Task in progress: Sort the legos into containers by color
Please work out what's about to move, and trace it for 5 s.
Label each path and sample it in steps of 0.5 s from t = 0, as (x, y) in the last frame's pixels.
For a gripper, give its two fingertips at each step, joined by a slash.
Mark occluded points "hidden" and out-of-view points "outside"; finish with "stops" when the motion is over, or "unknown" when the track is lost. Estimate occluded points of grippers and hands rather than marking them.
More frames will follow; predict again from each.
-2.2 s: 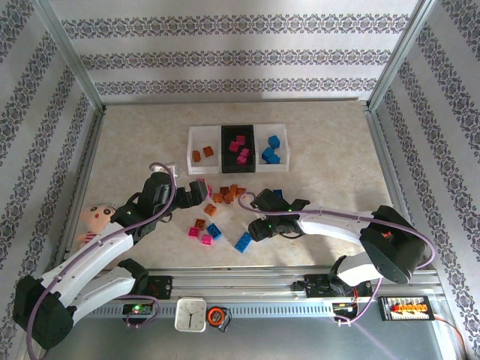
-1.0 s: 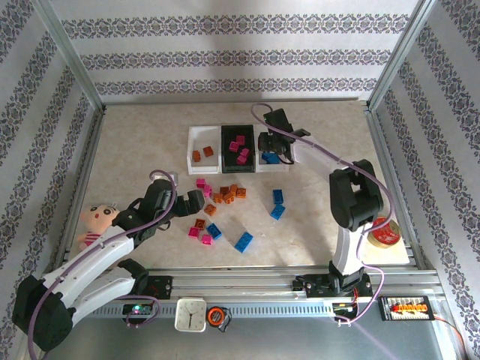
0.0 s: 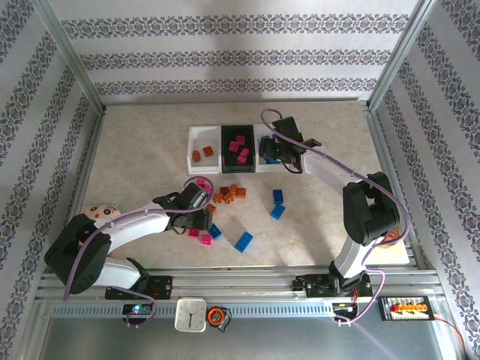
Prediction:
blue lego brick: (214, 231) (214, 231) (214, 231) (214, 231) (214, 231) (214, 231) hidden (217, 227) hidden (256, 166) hidden
robot's left gripper: (192, 220)/(207, 221) (196, 220)/(204, 221) (196, 160)/(203, 159) (201, 142)/(209, 140) (194, 143)/(214, 140) (167, 182)/(191, 176) (159, 199)/(183, 192) (159, 199)/(183, 192) (159, 201)/(183, 193) (159, 202)/(183, 194) (163, 204)/(187, 197)
robot's right gripper: (265, 149)/(281, 151) (266, 149)/(282, 152) (269, 161)/(285, 163) (261, 191)/(277, 190) (245, 217)/(260, 210) (218, 229)/(231, 219) (212, 232)/(223, 222) (217, 232)/(227, 224) (220, 228)/(226, 223) (244, 184)/(250, 182) (264, 150)/(270, 150)

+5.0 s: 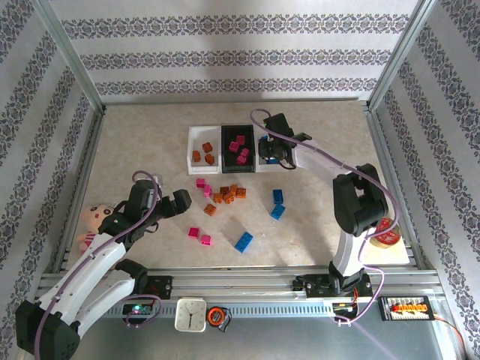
pink lego brick: (193, 232) (193, 232) hidden hidden hidden hidden hidden hidden (233, 152) stops
robot's left gripper: (163, 204)/(187, 197) (173, 210)/(193, 205) (188, 234)/(205, 235) (187, 232)/(201, 232) (191, 219)/(199, 218) (225, 154)/(232, 154) (228, 141)/(245, 141) (212, 171)/(235, 173) (198, 234)/(219, 240) (203, 247)/(216, 251) (204, 246)/(214, 250)
robot's right gripper: (264, 150)/(270, 150) (257, 146)/(271, 147) (259, 161)/(273, 161) (261, 161)/(276, 161) (265, 166)/(280, 166) (273, 178)/(288, 179) (276, 181)/(292, 182) stops

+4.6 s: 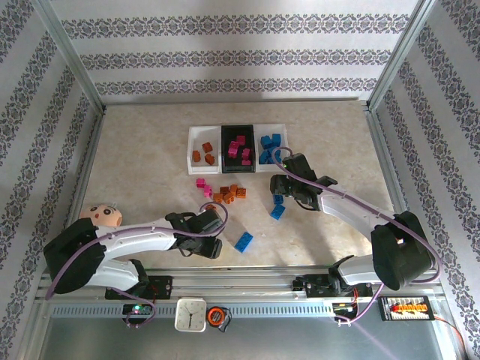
blue lego brick: (277, 196) (277, 196) (277, 196) (277, 196) (277, 196) (277, 196) (277, 196) (269, 160) (273, 150) stops
robot's left gripper: (203, 247)/(216, 251) (204, 246)/(214, 249) (218, 190)/(227, 191) (234, 153)/(243, 154) (230, 147)/(252, 148) (202, 169)/(226, 169) (184, 187)/(208, 185) (182, 196)/(205, 194) (184, 198)/(206, 196) (199, 200)/(217, 201) (204, 208)/(218, 212)
robot's right gripper: (275, 184)/(291, 185) (275, 184)/(291, 185) (278, 184)/(294, 185) (279, 188)/(295, 189) (279, 189)/(296, 190) (274, 190)/(289, 191) (275, 192)/(281, 193) (267, 154)/(272, 154) (264, 140)/(275, 140) (265, 143)/(280, 145) (267, 147)/(282, 148)

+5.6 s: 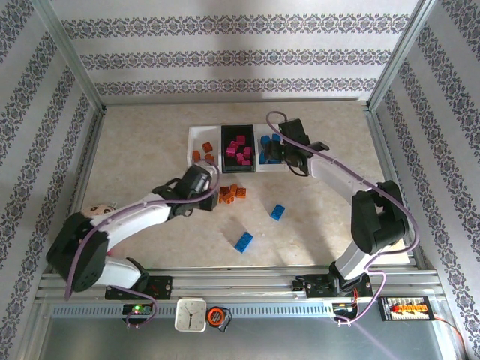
blue lego brick: (277, 212) (277, 212) (277, 212) (277, 212) (277, 212) hidden hidden hidden hidden hidden (267, 142)
robot's left gripper: (207, 196)/(214, 198) (203, 150)/(209, 149) (203, 146)/(218, 145) (196, 156)/(219, 154) (190, 208)/(212, 207) (187, 211)/(209, 209) (187, 210)/(209, 209) (189, 210)/(210, 209) (192, 209)/(210, 208) (204, 185)/(217, 185) (203, 189)/(212, 190)
robot's right gripper: (270, 151)/(285, 152) (272, 166)/(286, 168) (272, 179)/(288, 180) (262, 195)/(278, 194) (269, 206)/(286, 208) (275, 209)/(282, 210) (274, 168)/(280, 169) (266, 137)/(272, 137) (264, 138)/(278, 139) (267, 148)/(282, 150) (270, 149)/(285, 150)

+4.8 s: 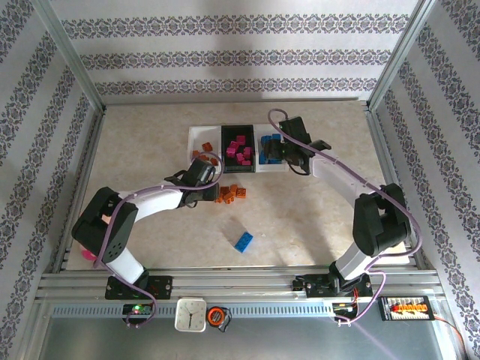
orange lego brick: (217, 198) (218, 201) (218, 202) (218, 202) (218, 202) (218, 202) hidden hidden hidden hidden (205, 151)
robot's left gripper: (202, 190)/(214, 191) (205, 191)/(210, 191) (215, 161)/(219, 161) (238, 143)/(243, 143) (228, 148)/(245, 149) (207, 197)/(223, 199) (211, 201)/(227, 203) (219, 201)/(228, 203) (216, 199)/(222, 201) (209, 148)/(216, 148) (203, 139)/(221, 138)
robot's right gripper: (269, 149)/(285, 151) (272, 152)/(287, 153) (276, 165)/(291, 167) (276, 180)/(291, 181) (276, 182)/(291, 183) (271, 185)/(286, 186) stops

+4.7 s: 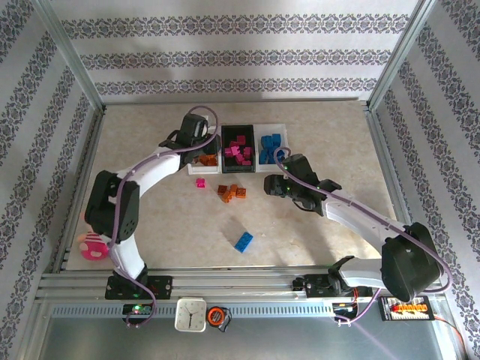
long blue lego brick: (243, 241) (243, 241) (243, 241) hidden hidden hidden hidden hidden (261, 145) stops
robot's left gripper: (207, 142)/(217, 142) (196, 139)/(220, 137) (182, 182)/(204, 179) (178, 185)/(200, 181) (177, 186)/(199, 181) (179, 192)/(200, 187) (183, 196)/(204, 191) (208, 190)/(226, 192) (222, 199)/(233, 202) (223, 200)/(228, 202) (204, 160)/(209, 160)
robot's right gripper: (268, 183)/(284, 184) (259, 194)/(274, 193) (237, 241)/(256, 227) (238, 249)/(253, 234) (239, 230)/(251, 220) (256, 143)/(270, 142) (259, 134)/(276, 136) (260, 138)/(282, 141) (264, 147)/(286, 150) (264, 148)/(286, 151) (264, 165)/(286, 167)

